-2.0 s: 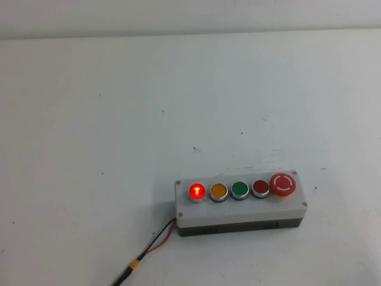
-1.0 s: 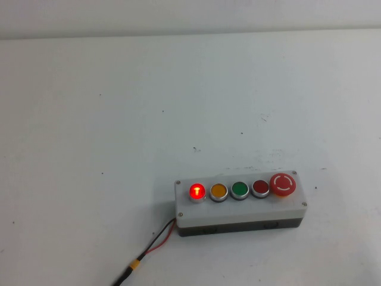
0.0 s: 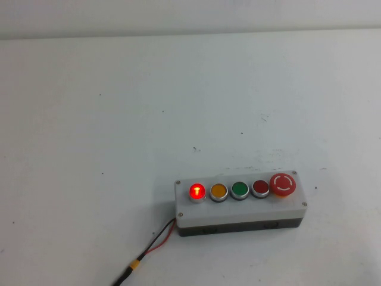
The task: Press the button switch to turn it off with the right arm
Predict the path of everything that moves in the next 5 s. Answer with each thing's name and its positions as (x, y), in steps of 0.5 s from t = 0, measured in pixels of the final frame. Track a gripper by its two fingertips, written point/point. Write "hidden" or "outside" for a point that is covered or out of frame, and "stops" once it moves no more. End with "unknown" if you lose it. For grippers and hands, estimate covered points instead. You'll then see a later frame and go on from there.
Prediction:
robot's right gripper: outside outside outside outside (308, 216)/(308, 216) (205, 186)/(205, 186) (198, 181)/(198, 181) (200, 186)/(200, 186) (194, 188)/(194, 188) (187, 189)/(187, 189) (193, 192)/(193, 192)

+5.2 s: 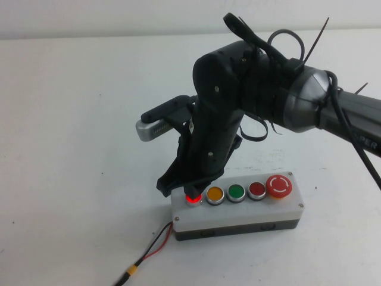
robot's right gripper: (193, 194)/(193, 194) (202, 161)/(202, 161) (281, 186)/(281, 186) (285, 184)/(285, 184) (370, 131)/(370, 131) outside outside outside outside outside outside

